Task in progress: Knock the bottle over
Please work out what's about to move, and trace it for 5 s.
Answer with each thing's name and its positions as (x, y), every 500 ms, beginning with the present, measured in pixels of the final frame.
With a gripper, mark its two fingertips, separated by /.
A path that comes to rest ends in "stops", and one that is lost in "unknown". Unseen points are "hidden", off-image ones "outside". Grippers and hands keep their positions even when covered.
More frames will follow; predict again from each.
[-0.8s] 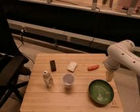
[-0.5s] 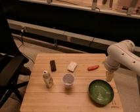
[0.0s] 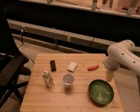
robot's right gripper: (108, 81)/(104, 65) (108, 81)/(104, 65) (108, 81)/(104, 65) (107, 81)/(103, 66) (104, 81)/(99, 66) (100, 81)/(95, 66) (99, 81)/(93, 66) (97, 81)/(91, 66) (95, 81)/(88, 66) (93, 80)/(86, 65) (92, 80)/(84, 65)

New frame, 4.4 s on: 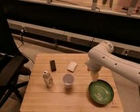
robot's right gripper: (94, 81)/(87, 65) (92, 80)/(84, 65) (91, 79)/(82, 64) (88, 78)/(80, 63) (87, 77)/(78, 63) (85, 76)/(75, 62) (84, 75)/(74, 62) (83, 74)/(72, 62) (81, 74)/(70, 61) (80, 73)/(69, 61) (79, 72)/(68, 61)

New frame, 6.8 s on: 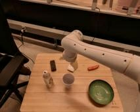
white bottle: (48, 79) (48, 79) (48, 79) (48, 79) (48, 79) (48, 79) (48, 80) (47, 80) (46, 80) (46, 80) (45, 80)
robot's right gripper: (75, 70)/(62, 61) (73, 69)/(63, 63) (62, 68)/(61, 67) (56, 71)/(55, 71) (56, 71)/(55, 71) (53, 73)/(52, 73) (52, 74)/(51, 74) (52, 75)/(51, 75) (52, 76)/(51, 76) (51, 76)/(50, 76) (51, 77)/(50, 77)

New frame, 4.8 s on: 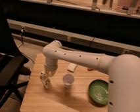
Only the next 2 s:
white bottle: (45, 80) (44, 81) (43, 81) (41, 81) (40, 81)
robot's right gripper: (51, 77)/(50, 77) (51, 77)/(50, 77) (49, 77)/(48, 77) (45, 77)/(44, 77) (41, 78)/(40, 78)

